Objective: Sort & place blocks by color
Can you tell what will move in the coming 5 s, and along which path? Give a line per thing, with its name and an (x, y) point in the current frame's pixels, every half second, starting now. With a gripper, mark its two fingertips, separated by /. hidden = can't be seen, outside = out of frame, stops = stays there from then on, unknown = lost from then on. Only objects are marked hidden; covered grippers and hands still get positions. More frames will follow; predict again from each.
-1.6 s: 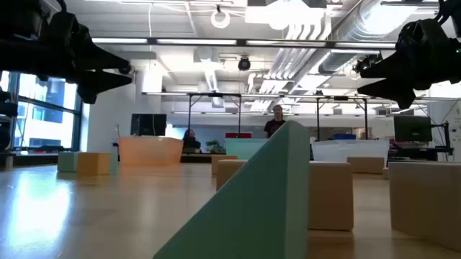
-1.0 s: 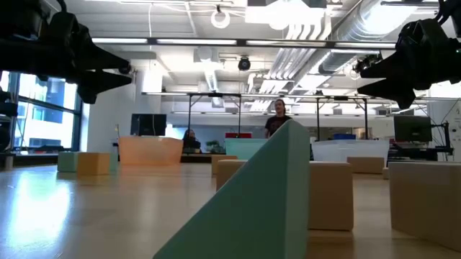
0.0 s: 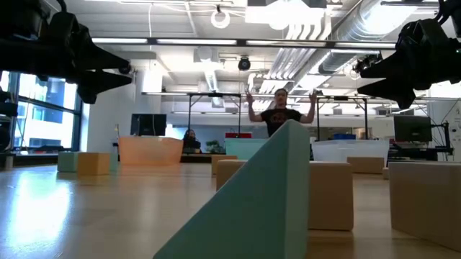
robot's left gripper: (133, 82)/(131, 68) (133, 82)/(131, 68) (133, 81)/(131, 68) (133, 82)/(131, 68) (135, 70)/(133, 53) (134, 57)/(132, 36) (133, 28)/(130, 7) (145, 27)/(148, 12) (147, 68)/(147, 59) (131, 110)/(127, 107) (122, 135)/(113, 135)

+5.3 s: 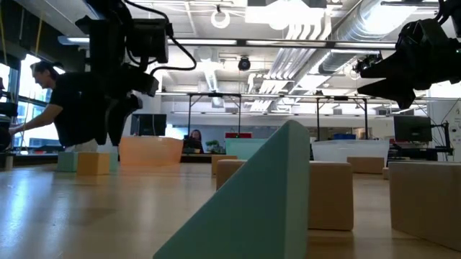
green rectangular block: (102, 162) (102, 162) (101, 162) (142, 129) (166, 110) (161, 118) hidden hidden hidden hidden hidden
robot's left gripper: (116, 145)/(103, 146) (109, 162)/(95, 166) (103, 167)/(97, 169) (149, 133)/(148, 133) (170, 111)/(174, 112) (162, 117)/(168, 117) (160, 138)/(167, 138) (159, 144)/(167, 144) (158, 143)/(171, 142) (176, 112)/(188, 109) (181, 76)/(191, 69)
robot's right gripper: (359, 78)/(357, 92) (359, 78)/(357, 92) (359, 78)/(357, 92) (359, 78)/(357, 92) (359, 78)/(357, 92) (358, 76)/(358, 94) (355, 77)/(358, 96) (356, 76)/(358, 95) (355, 65)/(355, 85) (356, 30)/(356, 47) (359, 79)/(365, 87)

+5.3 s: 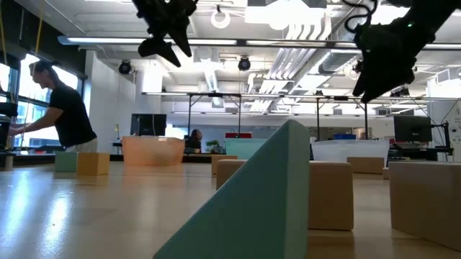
tan rectangular block: (365, 165) (365, 165) (365, 165) (365, 165) (364, 156) (343, 110) (337, 93) (339, 104) (341, 127) hidden hidden
robot's left gripper: (180, 65)/(189, 57) (183, 62)/(192, 53) (183, 60)/(192, 51) (183, 61)/(192, 51) (183, 61)/(192, 51) (186, 55)/(194, 44) (196, 46)/(204, 33) (206, 54)/(214, 42) (210, 94)/(219, 88) (206, 129)/(217, 127) (223, 132)/(236, 126)
robot's right gripper: (354, 98)/(362, 103) (362, 129)/(369, 131) (367, 153)/(373, 152) (367, 174)/(372, 170) (371, 166)/(373, 165) (338, 113)/(344, 116) (322, 85)/(328, 87) (332, 110)/(339, 111) (338, 140)/(345, 141) (345, 155)/(352, 155) (343, 156)/(351, 156)

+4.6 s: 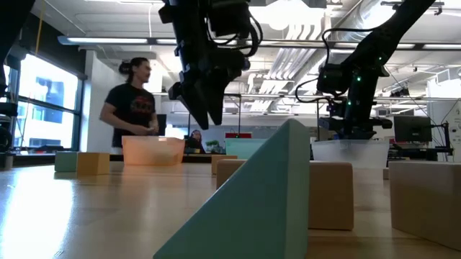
orange block: (224, 165) (224, 165) (224, 165) (224, 165) (221, 165) (224, 142) (231, 112) (238, 105) (238, 122) (237, 135) (237, 135)
robot's left gripper: (207, 130)/(218, 127) (225, 136)/(239, 130) (220, 151)/(234, 148) (219, 160)/(233, 158) (219, 166)/(227, 166) (223, 148)/(228, 147) (232, 111)/(237, 109) (242, 102)/(246, 99) (238, 126)/(243, 123) (238, 137)/(243, 134) (237, 137)/(244, 134)
robot's right gripper: (345, 156)/(352, 155) (343, 156)/(351, 156) (340, 156)/(352, 156) (339, 156)/(352, 156) (334, 137)/(347, 139) (322, 95)/(332, 103) (300, 50)/(305, 63) (292, 25)/(297, 39) (284, 36)/(291, 51) (276, 49)/(284, 66) (288, 84)/(299, 101)

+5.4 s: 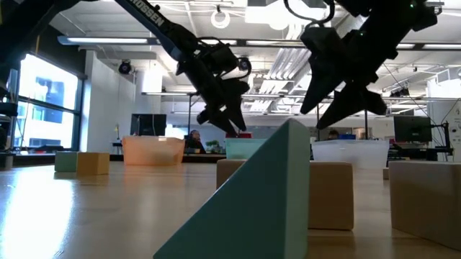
robot's left gripper: (235, 133)/(243, 129) (217, 91)/(223, 86) (206, 71)/(212, 66) (203, 73)/(209, 69) (202, 74)/(207, 70) (202, 74)/(208, 69) (221, 53)/(223, 40) (232, 29)/(228, 6) (243, 13)/outside outside outside
robot's right gripper: (303, 115)/(317, 128) (285, 87)/(298, 98) (298, 136)/(313, 140) (304, 167)/(321, 167) (314, 177)/(322, 177) (306, 146)/(314, 147) (278, 72)/(285, 78) (252, 23)/(256, 31) outside/(246, 8) outside outside

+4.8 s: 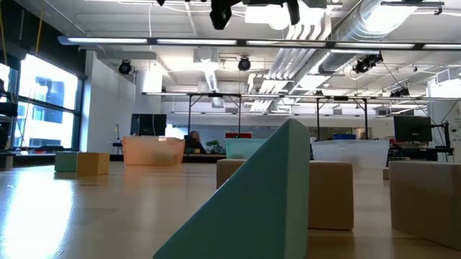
flat green block: hidden hidden (217, 58) (199, 86) (183, 115) (172, 131) hidden hidden hidden hidden hidden
robot's left gripper: outside outside (236, 35)/(237, 29) (200, 87)/(204, 85) (183, 117)/(187, 118) (173, 131)/(177, 132) (170, 138)/(175, 139) (170, 138)/(178, 139) (175, 130)/(182, 130) (191, 101)/(197, 100) (210, 76)/(216, 72)
robot's right gripper: outside outside outside/(248, 14) outside/(249, 17) outside/(250, 22) (240, 1)/(250, 23) (249, 13)/(260, 37) (292, 58)/(310, 76) (342, 84)/(368, 91) (396, 92)/(405, 90) (415, 92)/(394, 95)

